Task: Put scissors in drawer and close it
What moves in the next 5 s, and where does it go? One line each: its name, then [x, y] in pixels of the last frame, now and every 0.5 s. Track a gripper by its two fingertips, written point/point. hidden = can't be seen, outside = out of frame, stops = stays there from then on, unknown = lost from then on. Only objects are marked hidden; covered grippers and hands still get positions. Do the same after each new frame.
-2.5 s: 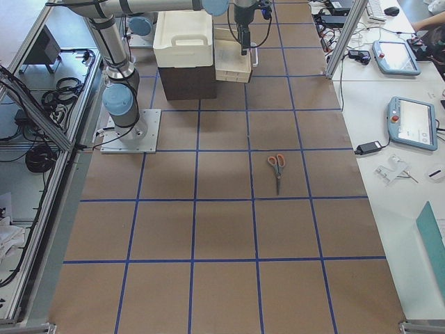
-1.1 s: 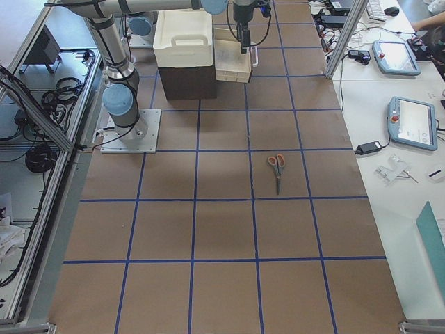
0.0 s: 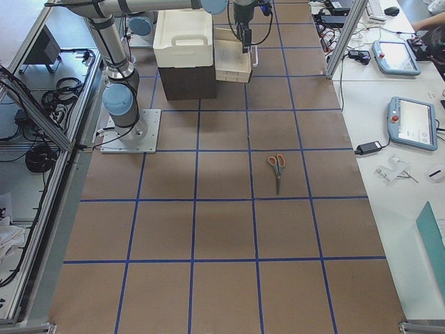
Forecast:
left gripper: [245, 53]/[241, 41] [247, 53]/[239, 41] [252, 58]/[239, 47] [262, 73]/[244, 63] [274, 96]/[252, 88] [284, 120]/[261, 115] [290, 142]/[266, 138] [291, 156]/[268, 154] [291, 165]/[269, 163] [289, 171]/[270, 169] [286, 172]/[272, 171]

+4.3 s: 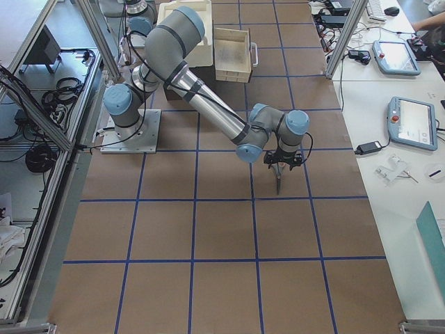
orange-handled scissors: [277, 172] [277, 172] [277, 172] [277, 167] [277, 162] [276, 152] [274, 129] [270, 103] [264, 79] [256, 61] [248, 48]
left gripper: [291, 170]/[269, 168] [287, 172]/[271, 170] [284, 173]/[273, 172] [283, 168]/[273, 167] [281, 164]/[274, 163] [280, 153]/[274, 153] [278, 130]/[271, 130] [273, 104]/[267, 104] [267, 81]/[261, 80] [259, 63]/[253, 63] [251, 51]/[246, 50]

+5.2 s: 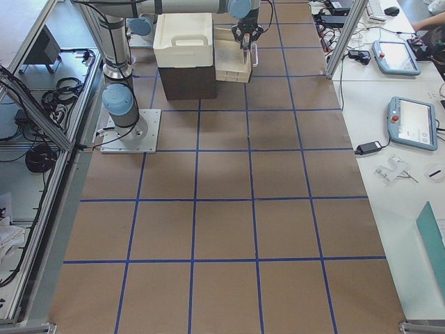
orange-handled scissors: [245, 45] [241, 44] [239, 44] [237, 47] [236, 51] [236, 53] [235, 55] stops
left gripper: [248, 49]/[243, 48] [244, 47]/[238, 46] [242, 48]/[236, 47] [241, 50]/[235, 49] [240, 53]/[234, 53] [241, 53]/[231, 51] [243, 52]/[229, 50] [244, 50]/[227, 48] [247, 48]/[231, 42] [249, 46]/[235, 37] [251, 47]/[239, 35]

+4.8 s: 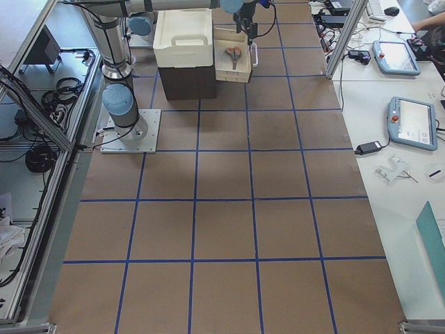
left gripper: [250, 45]/[238, 33] [252, 50]/[242, 38] [249, 54]/[242, 41] [247, 57]/[242, 44] stops
right gripper: outside outside outside outside outside outside outside outside [269, 61]/[269, 56] [266, 67]/[266, 63] [262, 74]/[262, 70]

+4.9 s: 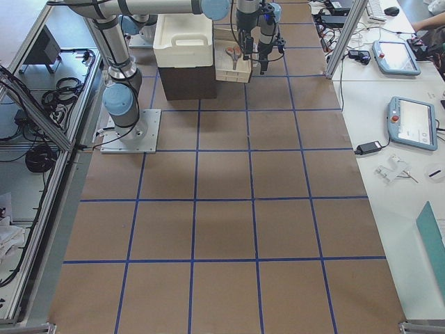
orange-handled scissors: [234, 56] [233, 56] [232, 55] [229, 55] [224, 54] [221, 54] hidden hidden hidden hidden hidden
wooden drawer with white handle: [233, 55] [232, 54] [231, 54] [228, 53] [223, 53] [218, 53] [211, 53] [205, 53] [201, 53] stops
right gripper: [262, 74]/[262, 70] [260, 72]/[260, 68] [257, 70]/[257, 66] [253, 68]/[253, 64] [249, 66]/[249, 62] [243, 64]/[243, 60] [236, 61]/[236, 58] [230, 60]/[230, 56] [225, 60]/[225, 56] [223, 60]/[223, 56] outside

